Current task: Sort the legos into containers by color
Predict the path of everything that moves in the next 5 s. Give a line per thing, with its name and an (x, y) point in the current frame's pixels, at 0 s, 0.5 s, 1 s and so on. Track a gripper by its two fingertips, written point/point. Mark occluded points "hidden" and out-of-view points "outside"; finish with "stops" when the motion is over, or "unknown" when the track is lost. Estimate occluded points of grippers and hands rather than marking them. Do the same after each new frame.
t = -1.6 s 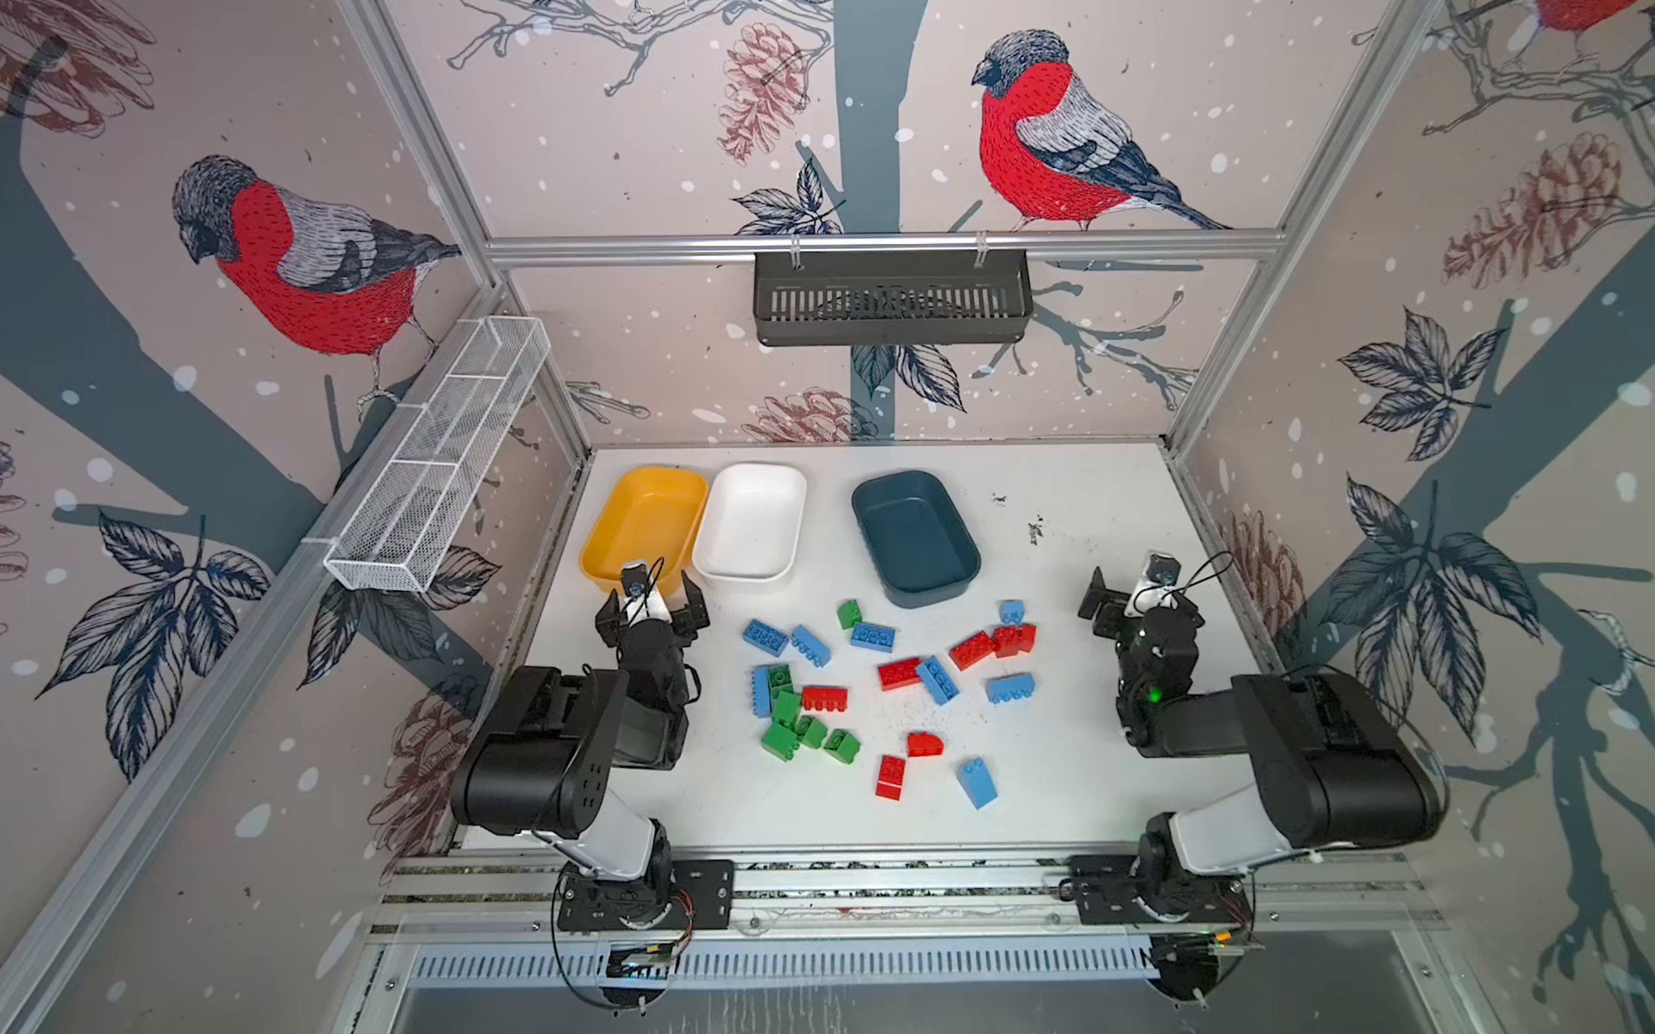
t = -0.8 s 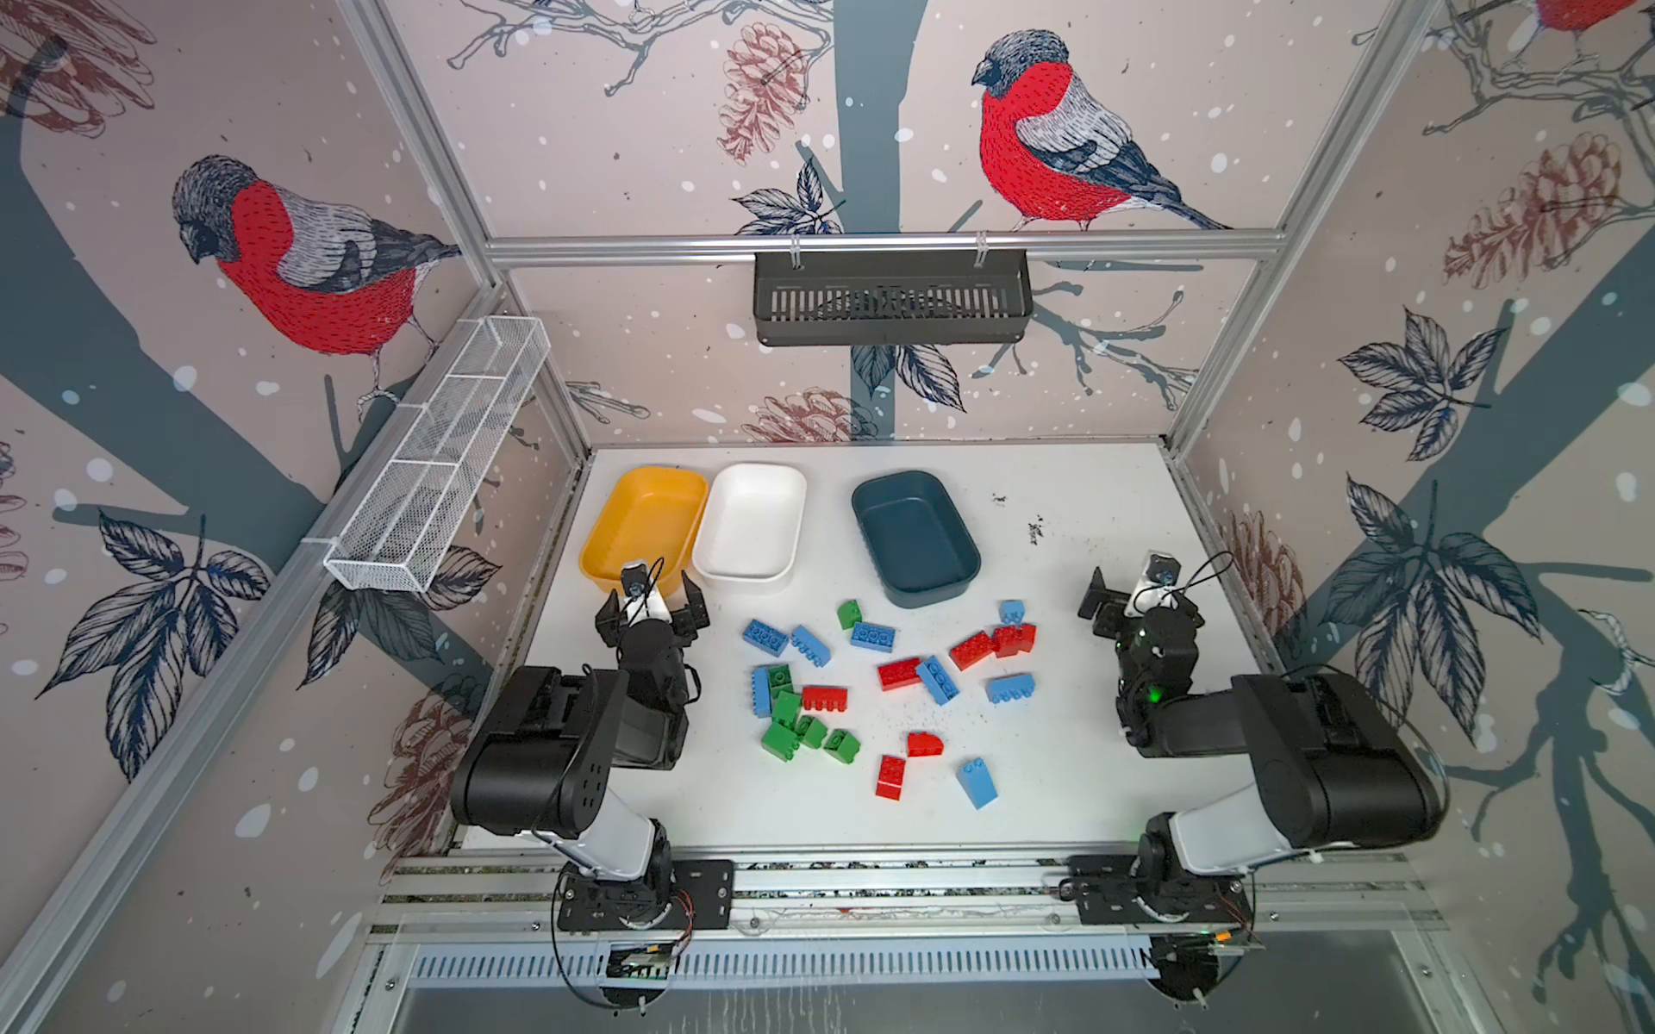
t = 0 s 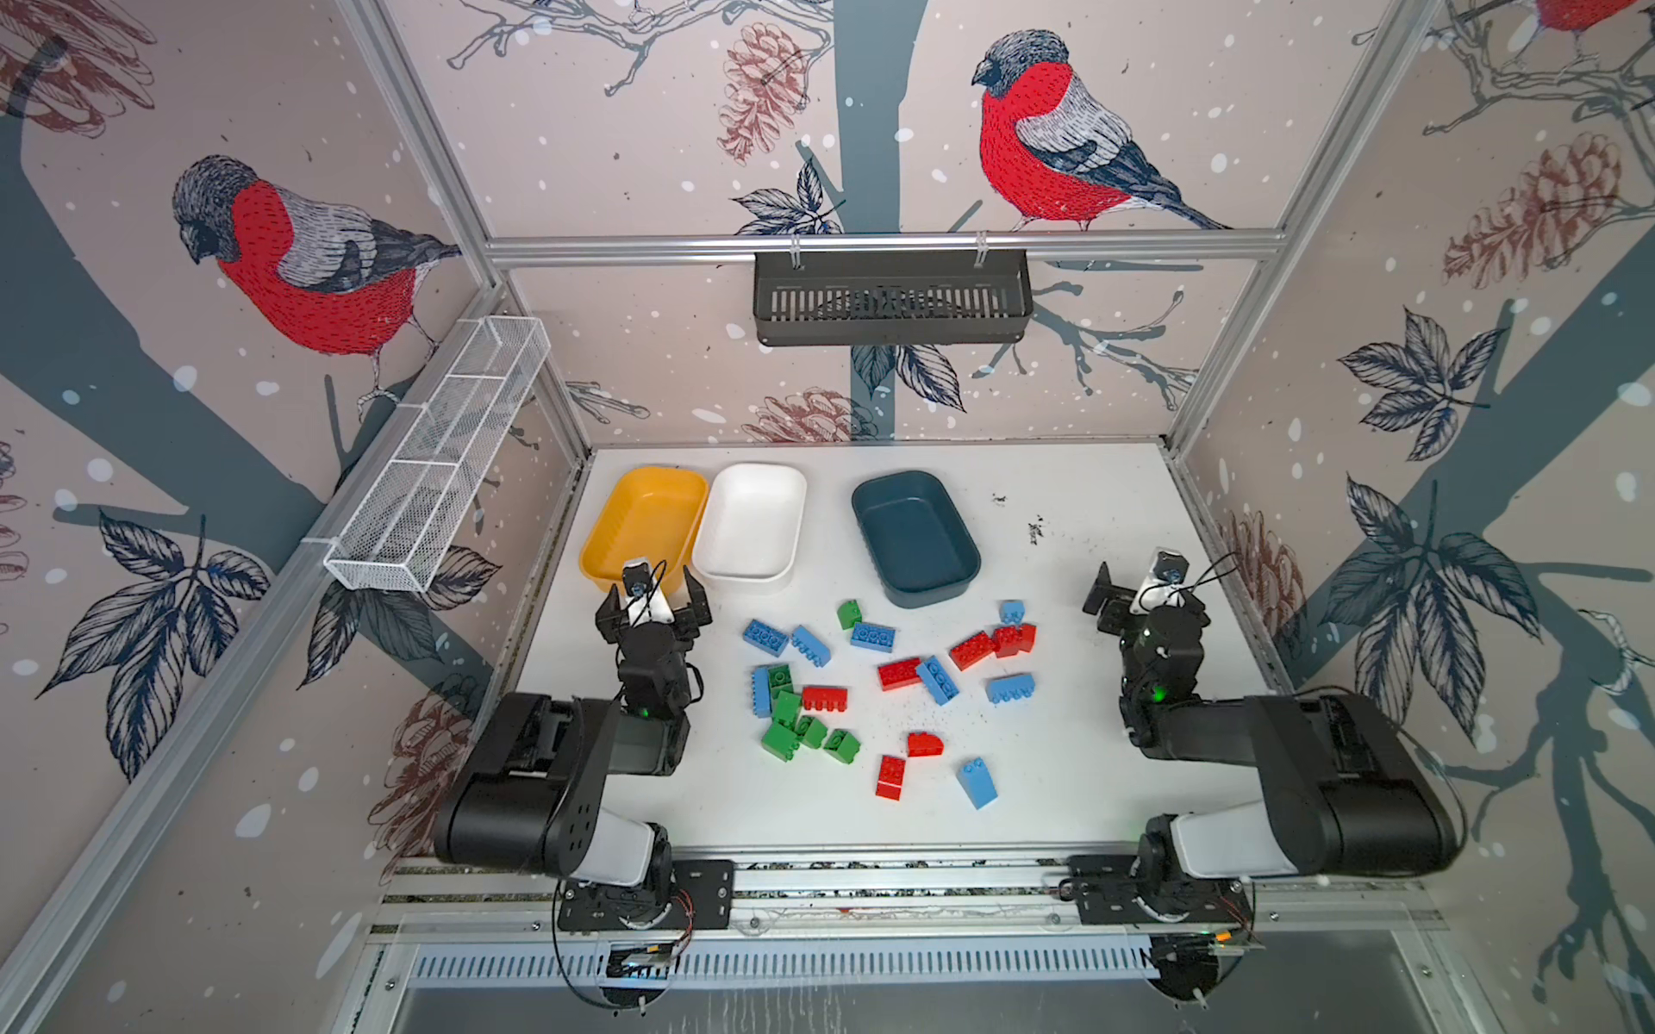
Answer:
yellow bin: (646, 527) (646, 527) (646, 527) (672, 534) (723, 535) (763, 533) (781, 530) stops
white bin: (750, 522) (750, 522) (750, 522) (773, 520) (824, 511) (866, 510) (886, 517) (892, 525) (902, 525) (887, 522) (887, 522)
dark teal bin: (915, 538) (915, 538) (915, 538) (912, 538) (930, 536) (964, 534) (985, 533) (998, 535) (998, 533) (988, 530) (983, 530)
left gripper: (613, 587)/(690, 574) (658, 547)/(707, 554) (703, 507)/(723, 535) (760, 495)/(767, 533) (807, 499)/(811, 538) (843, 509)/(841, 548) (861, 516)/(856, 556) (864, 520)/(861, 561) (877, 514)/(879, 556) stops
right gripper: (1104, 564)/(1177, 576) (1028, 553)/(1072, 545) (951, 542)/(968, 514) (884, 544)/(888, 509) (890, 538)/(898, 506) (930, 530)/(946, 499) (937, 528)/(956, 498) (921, 530)/(941, 501) (908, 525)/(928, 499) (897, 525)/(918, 496) (936, 561)/(944, 527)

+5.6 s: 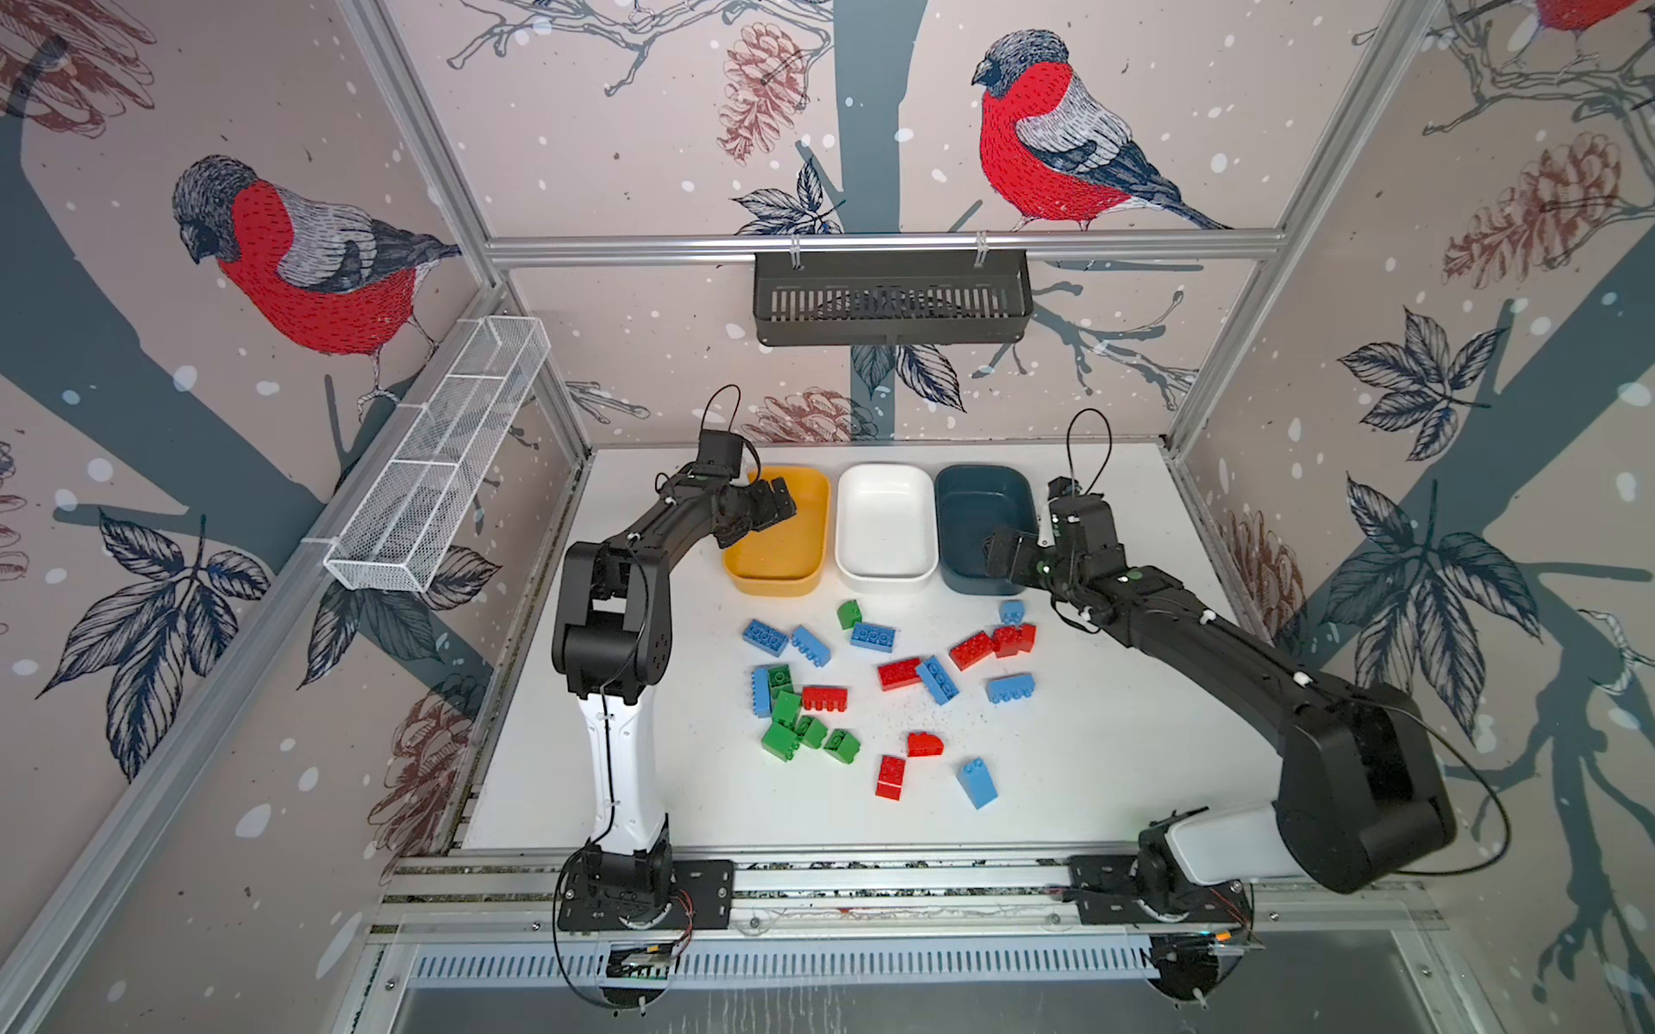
square red brick: (1009, 641) (1009, 641) (1009, 641) hidden hidden hidden (1003, 548) hidden hidden (970, 533) (970, 533)
left gripper: (783, 478)/(794, 514) (823, 482)/(837, 515) (854, 488)/(869, 520) (855, 489)/(870, 520) (844, 485)/(860, 517) (824, 491)/(841, 525) (808, 512)/(825, 549) (817, 538)/(833, 576) (825, 553)/(839, 592) stops
right gripper: (985, 566)/(996, 530) (1001, 575)/(1011, 539) (998, 613)/(1006, 576) (996, 642)/(1001, 604) (996, 651)/(998, 611) (1000, 619)/(1002, 581) (995, 570)/(998, 531) (968, 568)/(971, 527) (945, 605)/(942, 562) (928, 701)/(913, 657) (934, 708)/(918, 667)

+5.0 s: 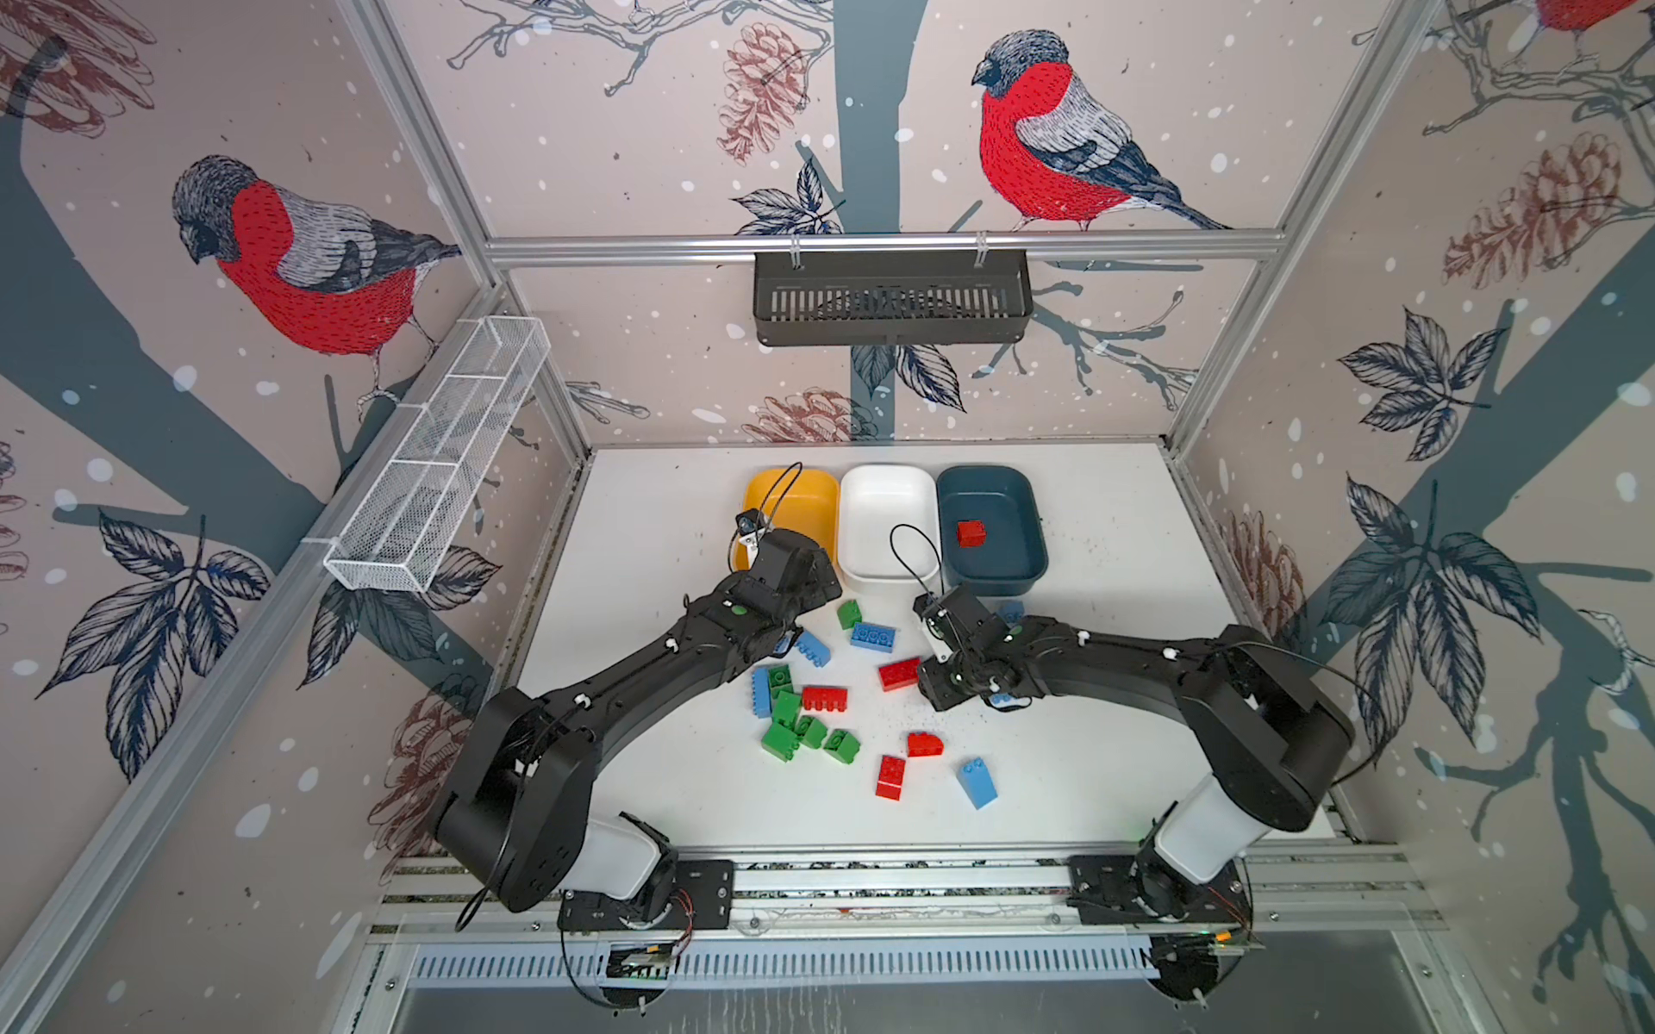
long blue brick: hidden hidden (913, 556) hidden (856, 533) (856, 533) (856, 533) (856, 533) (856, 533) hidden hidden
left gripper: (827, 556)/(840, 595) (819, 559)/(832, 597) (799, 566)/(812, 602) (782, 589)/(795, 625) (776, 607)/(791, 641) (773, 618)/(789, 645) (773, 631)/(791, 649) (782, 614)/(800, 629) (798, 582)/(814, 599) (845, 551)/(860, 568) (900, 522)/(913, 538)
right gripper: (934, 708)/(918, 667) (930, 673)/(916, 630) (908, 597)/(900, 556) (877, 551)/(873, 510) (859, 535)/(859, 491) (869, 571)/(868, 525) (908, 571)/(913, 525) (924, 571)/(935, 527) (946, 587)/(959, 545) (975, 613)/(986, 570) (1003, 638)/(1014, 595)

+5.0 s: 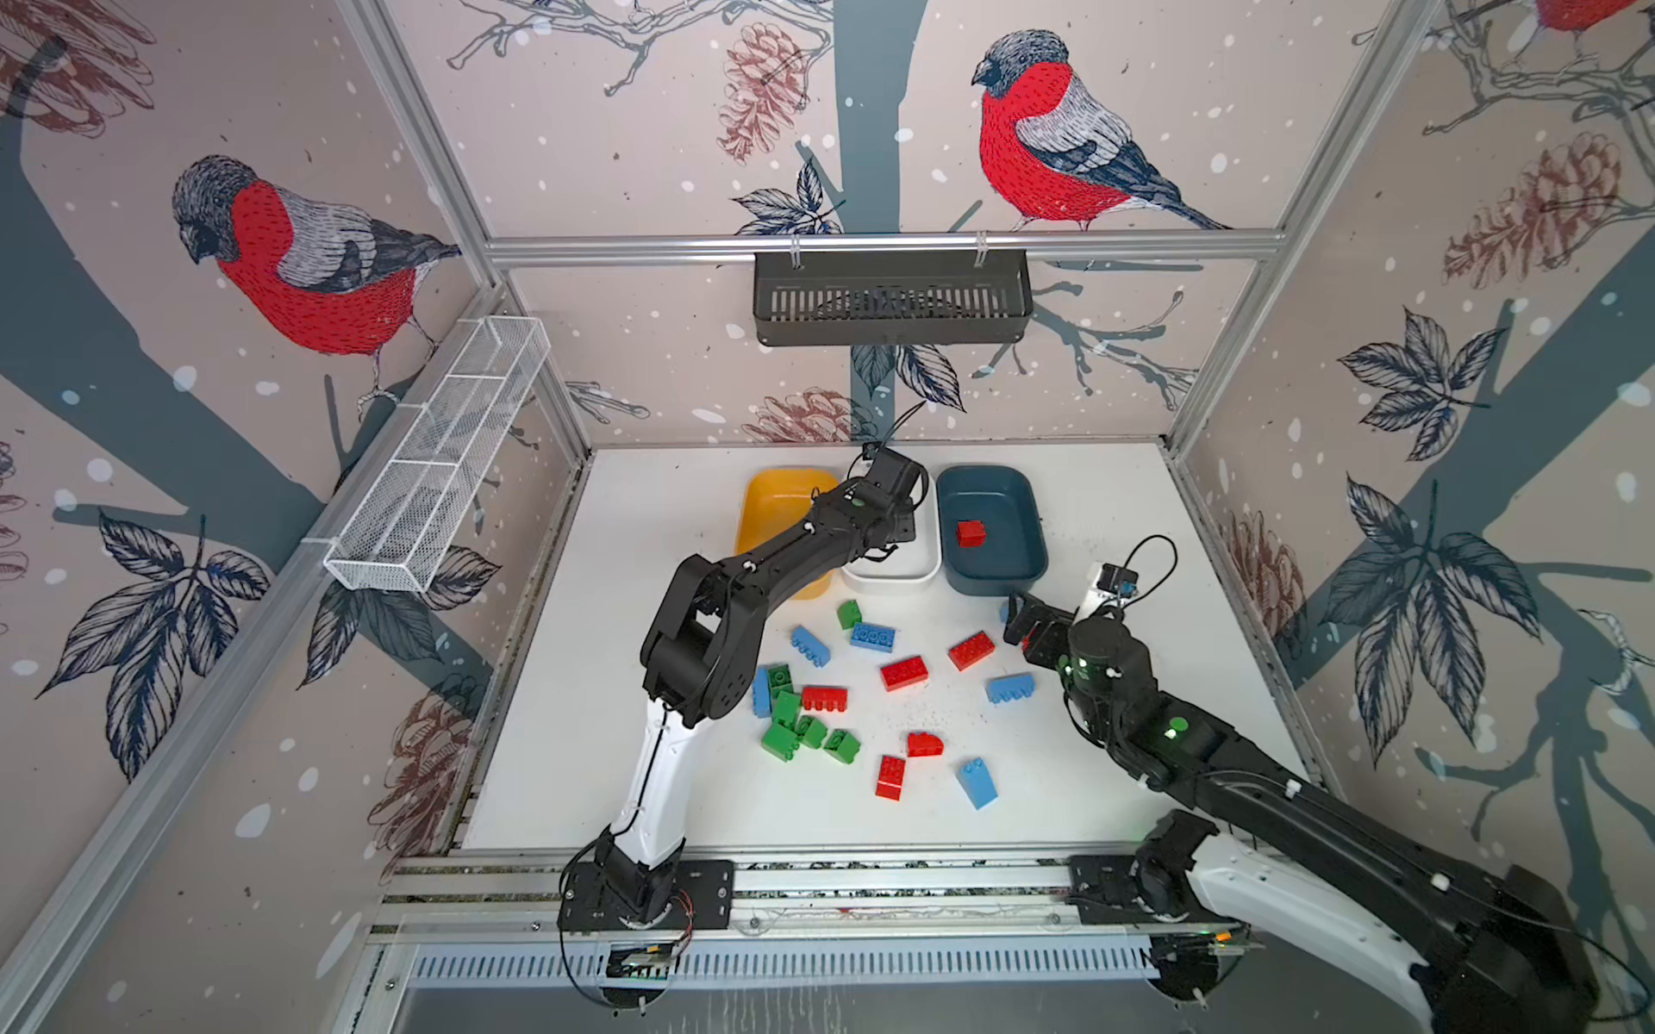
long red brick: (970, 649) (970, 649) (970, 649) (970, 649) hidden hidden (970, 633) (992, 585) hidden hidden hidden
left gripper: (900, 522)/(913, 538) (911, 561)/(913, 595) (925, 618)/(916, 661) (929, 651)/(917, 696) (920, 652)/(909, 700) (905, 647)/(898, 697) (898, 644)/(895, 694) (892, 635)/(888, 684) (878, 643)/(879, 688) stops
right gripper: (1003, 638)/(1014, 595) (996, 637)/(1004, 593) (999, 630)/(1012, 589) (977, 653)/(983, 611) (955, 680)/(950, 636) (951, 687)/(942, 642) (959, 682)/(947, 637) (982, 628)/(977, 586) (978, 582)/(978, 540) stops

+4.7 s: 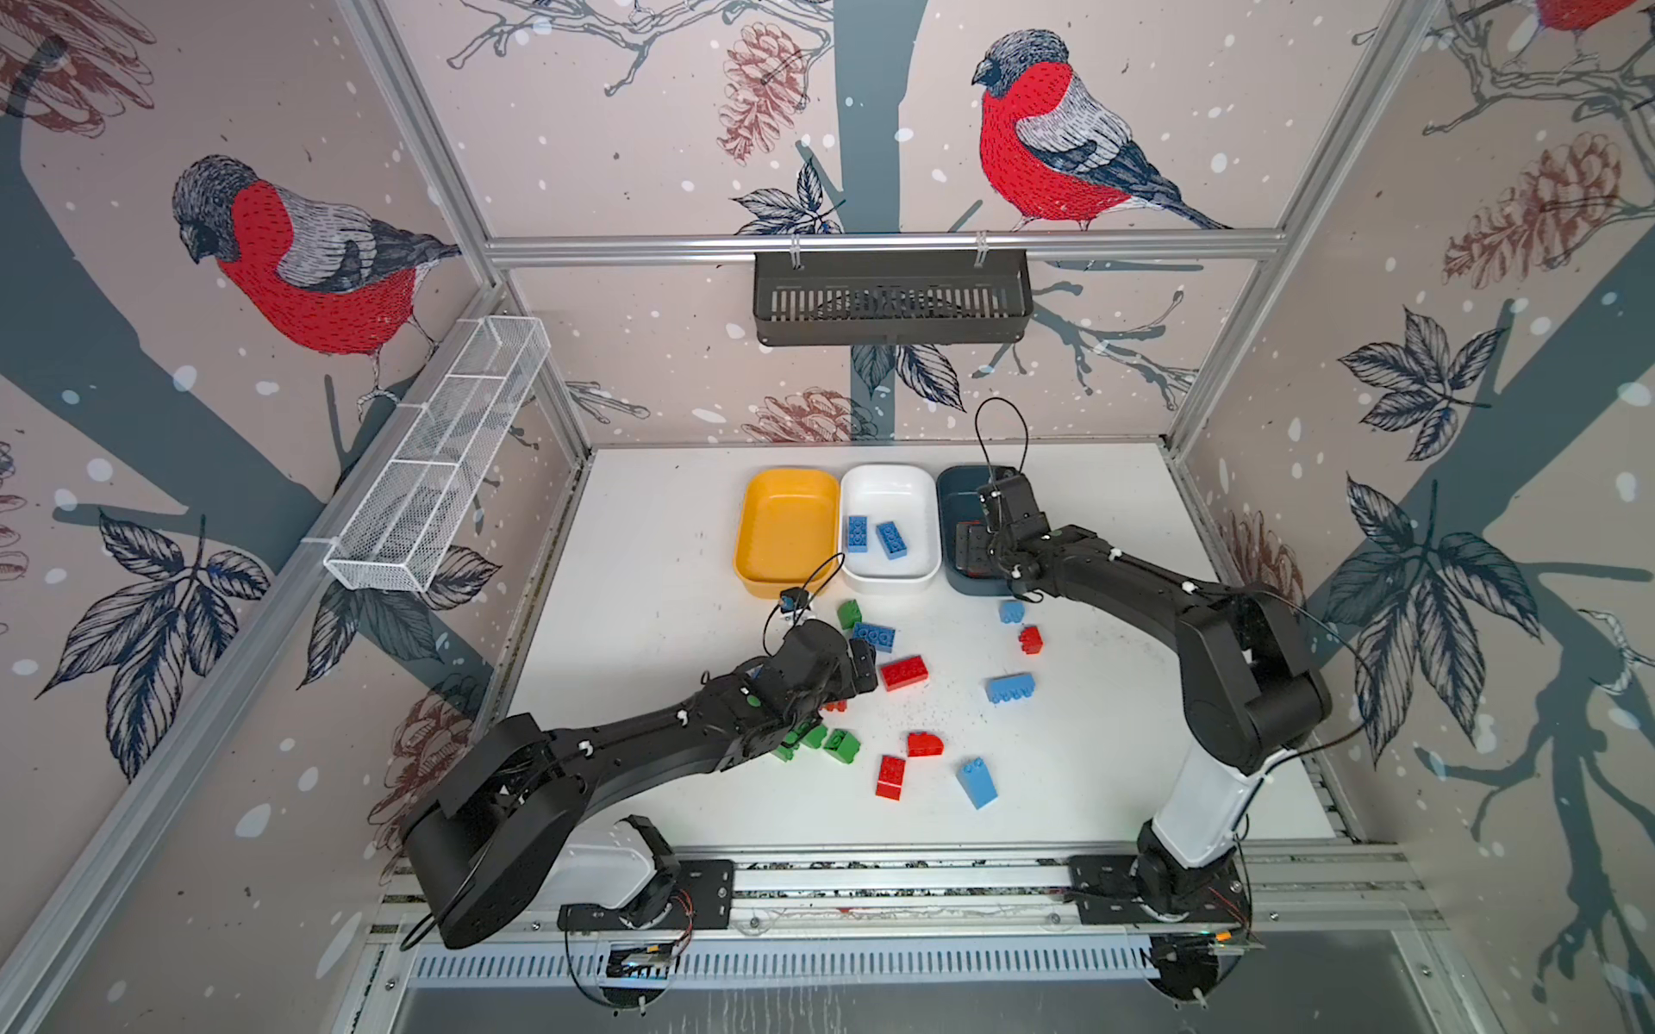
left gripper: (872, 644)/(877, 690) (872, 631)/(879, 674) (879, 615)/(884, 651) (869, 620)/(874, 651) (858, 626)/(865, 651) (860, 620)/(869, 642) (885, 586)/(896, 606) (919, 539)/(929, 560) (931, 517)/(939, 545) (944, 517)/(945, 552) (946, 567)/(941, 611)
right gripper: (959, 569)/(959, 525) (978, 583)/(980, 539) (1009, 613)/(1021, 571) (1024, 623)/(1037, 582) (1028, 625)/(1041, 582) (1031, 627)/(1044, 583) (1036, 633)/(1048, 589) (1037, 636)/(1047, 592) (1034, 638)/(1042, 595) (1017, 649)/(1025, 605) (1020, 651)/(1030, 609)

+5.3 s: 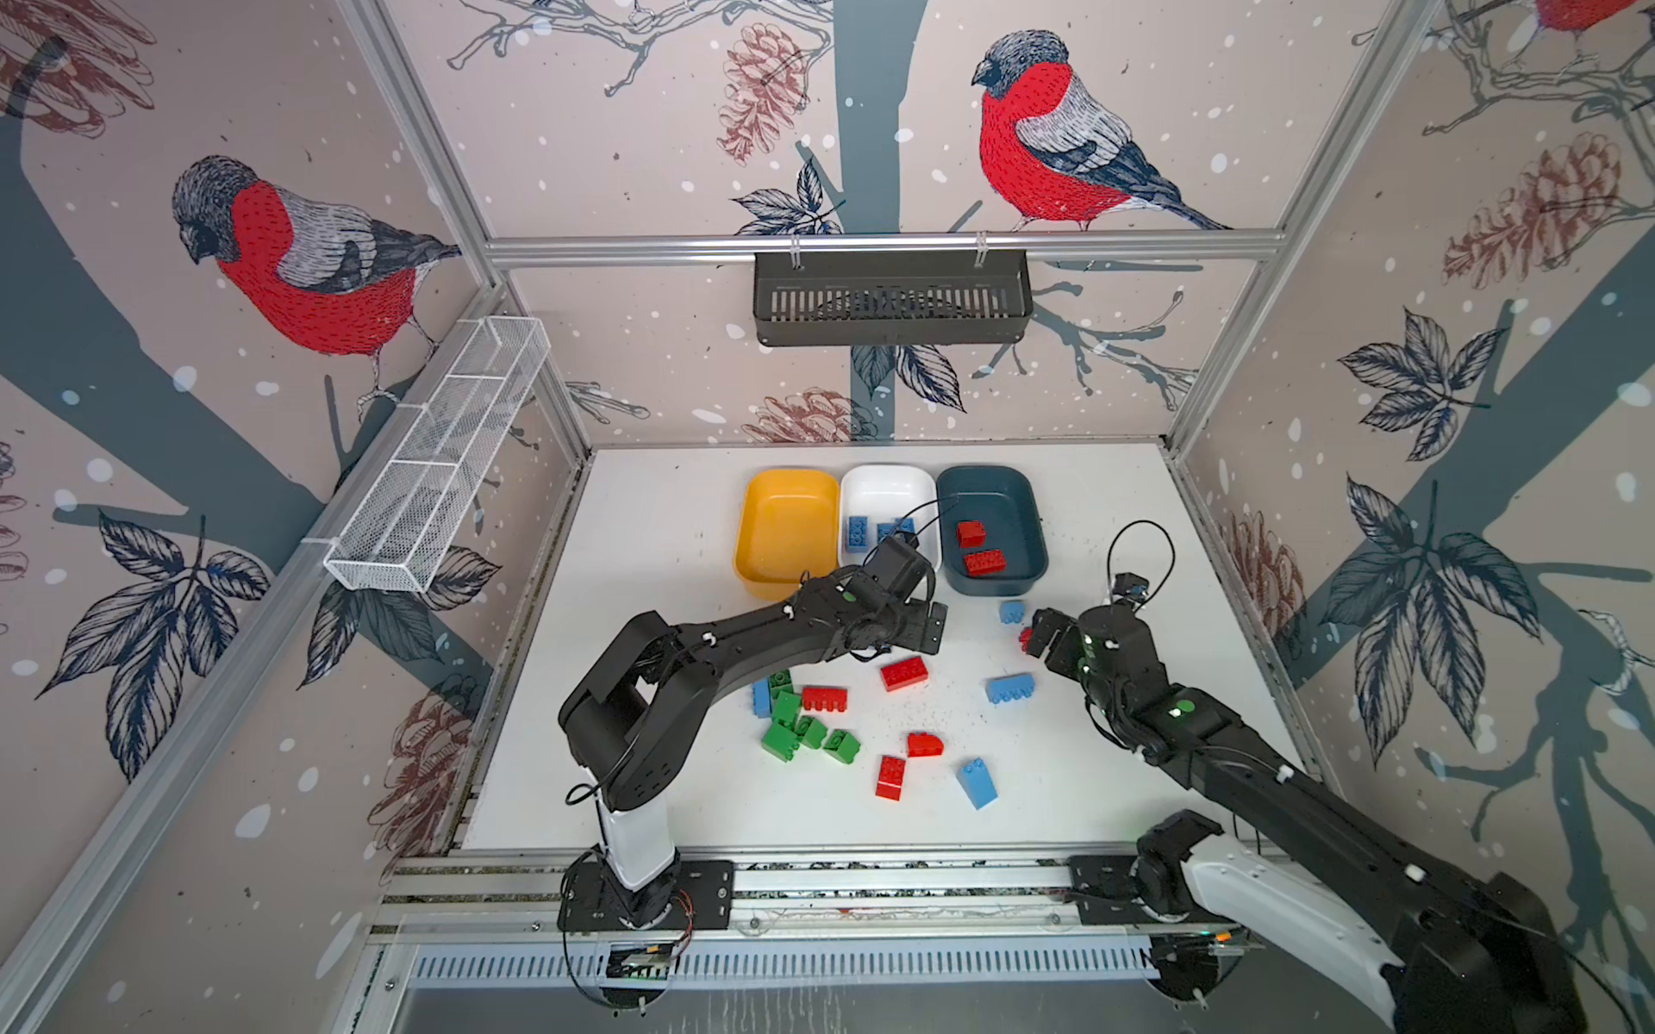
left gripper: (946, 605)/(936, 654) (872, 600)/(872, 649) (822, 589)/(833, 633) (815, 592)/(827, 636) (816, 591)/(829, 634) (819, 590)/(832, 632) (800, 610)/(815, 645) (770, 643)/(789, 668) (758, 676)/(786, 689) (761, 696)/(789, 701) (765, 698)/(791, 703)
right gripper: (1024, 651)/(1037, 610) (957, 690)/(941, 644) (895, 715)/(885, 666) (882, 711)/(872, 665) (898, 684)/(891, 640) (924, 648)/(919, 604) (945, 606)/(943, 562) (961, 563)/(961, 519) stops

